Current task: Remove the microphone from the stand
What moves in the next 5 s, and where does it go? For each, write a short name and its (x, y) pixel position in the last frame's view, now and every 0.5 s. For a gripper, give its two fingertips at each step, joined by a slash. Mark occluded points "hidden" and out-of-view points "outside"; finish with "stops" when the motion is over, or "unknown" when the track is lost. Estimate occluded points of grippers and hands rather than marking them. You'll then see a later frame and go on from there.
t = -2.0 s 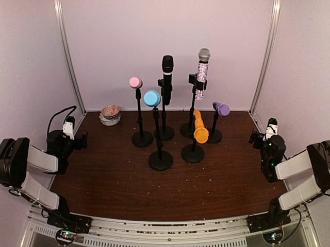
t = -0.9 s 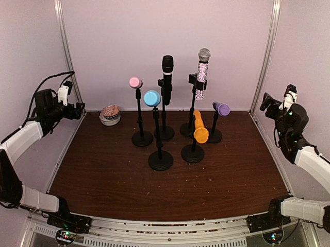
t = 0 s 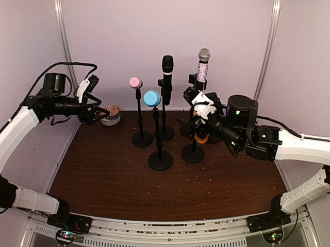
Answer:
blue microphone: (152, 99) (152, 99) (152, 99) hidden hidden (155, 105) (159, 107) (163, 110) (177, 100) (177, 104) (152, 102)
robot's left gripper: (102, 103)/(110, 114) (126, 105)/(134, 116) (135, 109)/(143, 118) (151, 111)/(157, 120) (158, 113)/(160, 116) (157, 115)/(159, 118) (157, 116)/(159, 120) (158, 117)/(160, 120) (148, 110)/(153, 114) (131, 107)/(142, 125) (106, 117)/(111, 143)
robot's right gripper: (176, 119)/(197, 97) (147, 118)/(166, 93) (144, 100)/(155, 89) (144, 100)/(154, 89) (143, 100)/(154, 90) (148, 107)/(159, 96) (149, 116)/(160, 105) (154, 120)/(165, 107) (169, 102)/(184, 88) (167, 107)/(181, 95) (128, 110)/(141, 99)

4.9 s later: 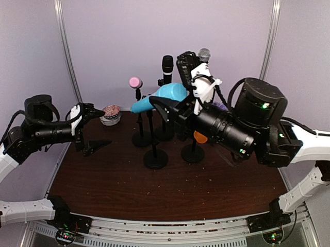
blue microphone: (161, 97) (127, 118) (105, 124) (93, 122) (88, 136) (96, 142) (96, 139) stops
robot's left gripper: (105, 114)/(111, 141) (109, 127)/(111, 148) (109, 135)/(110, 144) (88, 124)/(91, 128) (83, 142)/(86, 146) (91, 142)/(94, 149) (89, 134)/(95, 145) (86, 121)/(94, 136) (87, 127)/(94, 141) (87, 131)/(94, 144) (117, 130)/(121, 143)
robot's right gripper: (150, 99)/(164, 89) (101, 136)/(112, 124) (100, 135)/(120, 118) (137, 110)/(165, 98) (141, 141)/(165, 133) (147, 154)/(167, 152) (144, 158)/(157, 160) (151, 148)/(158, 153) (153, 142)/(156, 146) (153, 141)/(154, 142) (152, 143)/(153, 144)

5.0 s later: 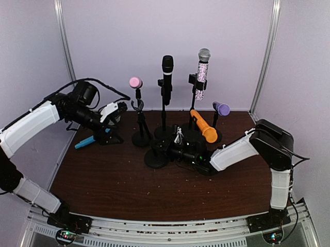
black stand with ring clip: (150, 141) (152, 142) (144, 145) (136, 148) (132, 151) (131, 153) (132, 155) (133, 156) stops
robot's left gripper: (119, 128)/(122, 141) (135, 115)/(138, 122) (141, 113)/(143, 118) (137, 117)/(138, 122) (132, 125)/(133, 132) (127, 121)/(130, 138) (107, 125)/(111, 141) (113, 132)/(117, 144) (110, 130)/(115, 140) (99, 121)/(106, 131) (99, 121)/(106, 131)
robot's right gripper: (152, 143)/(153, 144) (153, 146)/(154, 147) (148, 145)/(149, 146) (133, 153)/(134, 154) (132, 158)/(134, 158) (134, 159)/(136, 158) (133, 157)/(135, 156) (129, 159)/(149, 149) (137, 141)/(160, 132) (118, 147)/(140, 135) (127, 145)/(140, 138)

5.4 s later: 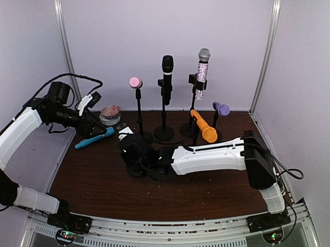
black stand with ring clip: (135, 156) (142, 147) (154, 131) (194, 145) (221, 147) (229, 139) (236, 131) (240, 129) stops
robot's right gripper: (129, 144)/(134, 142) (134, 129)/(139, 126) (153, 102)/(158, 99) (198, 111)/(203, 108) (240, 121)/(245, 120) (252, 109)/(256, 109) (246, 95)/(250, 95) (240, 94)/(259, 94) (253, 74)/(271, 79) (212, 114)/(233, 111) (197, 130)/(220, 125)

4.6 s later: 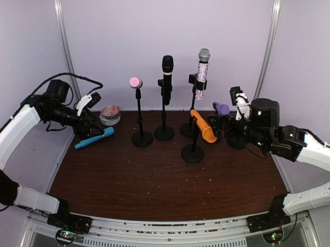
orange microphone: (205, 127) (205, 127) (204, 127) (198, 128) (162, 132) (141, 136) (142, 138) (145, 136) (149, 135) (150, 132) (155, 132)
short black microphone stand: (194, 143) (194, 143) (194, 143) (191, 145) (158, 155) (142, 156) (142, 157) (141, 154) (142, 155) (141, 153) (144, 154)
robot's left gripper: (97, 120)/(103, 133) (97, 122)/(103, 135) (98, 123)/(103, 135) (98, 123)/(104, 135) (100, 127)/(105, 138) (120, 134)/(125, 145) (134, 137)/(140, 145) (140, 140)/(144, 144) (141, 140)/(143, 143) (143, 137)/(146, 141) (148, 136)/(150, 138)
robot's right gripper: (209, 118)/(230, 115) (196, 133)/(219, 128) (196, 130)/(209, 127) (192, 131)/(205, 128) (153, 134)/(167, 128) (133, 142)/(146, 134) (136, 144)/(148, 138) (138, 143)/(151, 138) (141, 140)/(154, 136) (143, 137)/(155, 134) (149, 132)/(161, 130)

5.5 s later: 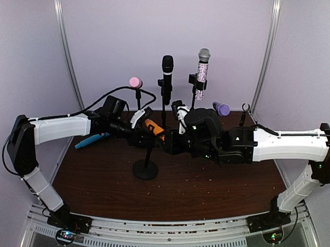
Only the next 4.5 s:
orange microphone: (160, 133) (166, 132) (170, 133) (176, 140) (181, 146) (165, 144) (126, 150) (105, 151) (101, 148) (99, 143)
short black microphone stand: (147, 156) (150, 156) (150, 155) (146, 155) (138, 155) stops
robot's left gripper: (151, 138)/(153, 140) (154, 137)/(156, 140) (156, 134)/(158, 137) (141, 127)/(143, 129) (135, 132)/(141, 140) (111, 138)/(116, 155) (97, 128)/(97, 151) (98, 140)/(95, 159) (98, 146)/(96, 156) (87, 147)/(88, 154)
robot's right gripper: (157, 138)/(169, 136) (163, 139)/(174, 137) (169, 140)/(181, 138) (183, 148)/(193, 144) (195, 149)/(204, 145) (173, 150)/(183, 144) (127, 151)/(138, 144) (108, 149)/(117, 144) (105, 145)/(120, 138) (143, 120)/(162, 114)

